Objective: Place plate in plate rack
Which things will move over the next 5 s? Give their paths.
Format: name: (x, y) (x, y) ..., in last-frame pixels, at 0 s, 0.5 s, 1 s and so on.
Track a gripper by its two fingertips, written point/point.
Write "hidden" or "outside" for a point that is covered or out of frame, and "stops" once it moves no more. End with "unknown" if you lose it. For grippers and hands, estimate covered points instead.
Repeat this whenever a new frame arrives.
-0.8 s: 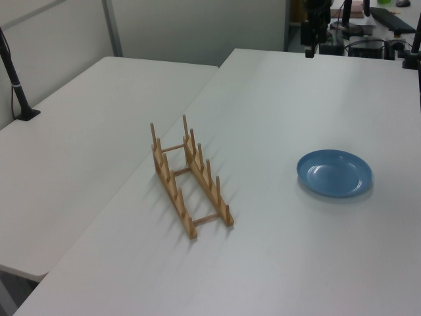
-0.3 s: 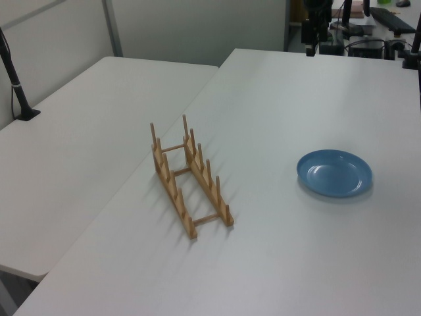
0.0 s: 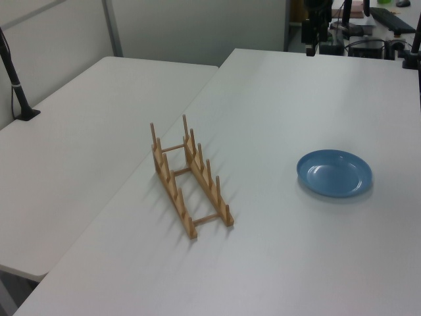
blue plate: (334, 174) (334, 174) (334, 174) (334, 174) (336, 174) (338, 174) (340, 172) (318, 143) (280, 106) (229, 94) (193, 97)
gripper: (322, 41)/(310, 55) (320, 50)/(317, 64) (313, 92)/(326, 103) (316, 137)/(327, 144) (321, 148)/(324, 150) (321, 150)/(326, 152) (323, 151)/(324, 152) (305, 132)/(305, 132) (277, 72)/(278, 73) (245, 73)/(244, 74) (219, 69)/(218, 69)

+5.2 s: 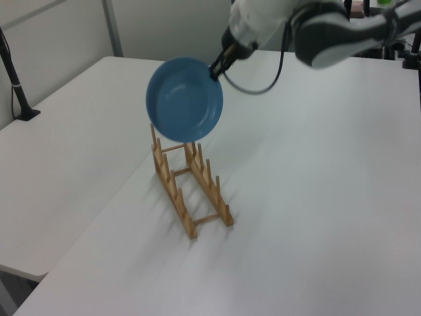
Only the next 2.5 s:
blue plate: (184, 99) (177, 116) (178, 137) (189, 156) stops
gripper: (214, 76)/(214, 77) (207, 94)/(206, 95) (206, 112)/(205, 113) (213, 126)/(211, 129) (223, 100)/(203, 123) (245, 82)/(225, 103)

